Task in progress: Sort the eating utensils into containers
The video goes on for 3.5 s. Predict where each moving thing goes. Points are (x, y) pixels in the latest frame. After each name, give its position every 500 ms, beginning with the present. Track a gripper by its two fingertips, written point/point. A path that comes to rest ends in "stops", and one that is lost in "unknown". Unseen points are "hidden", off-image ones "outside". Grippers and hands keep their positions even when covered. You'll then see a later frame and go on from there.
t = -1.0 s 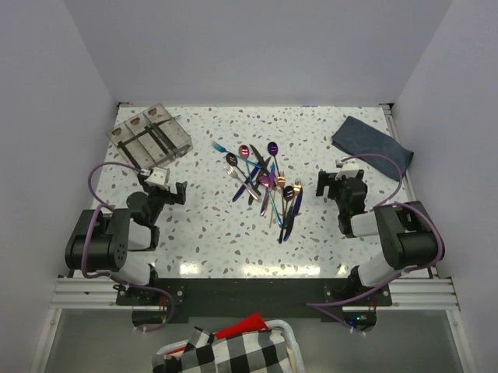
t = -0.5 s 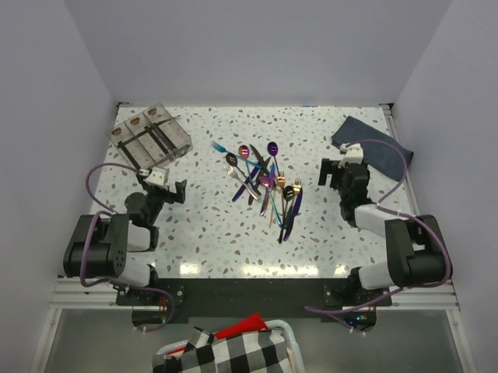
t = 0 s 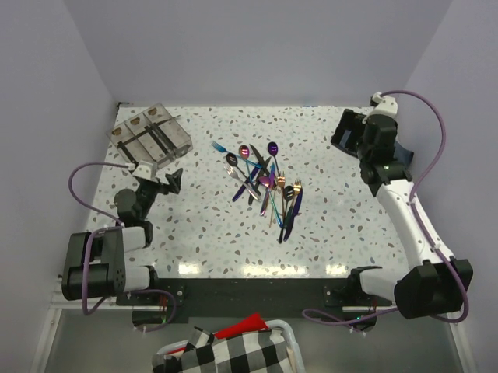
left gripper: (181, 169)/(153, 165) (145, 90)/(118, 90) (86, 48)/(57, 59) (91, 53)/(63, 60) (111, 60)/(74, 66) (127, 91)/(84, 87) (133, 90)/(86, 89) (135, 96)/(66, 95)
right gripper: (334, 143)/(363, 153) (341, 135)/(368, 143) (342, 122)/(371, 130) (353, 118)/(377, 124) (343, 115)/(375, 123) (356, 121)/(380, 126) (351, 128)/(384, 136) (352, 132)/(385, 141)

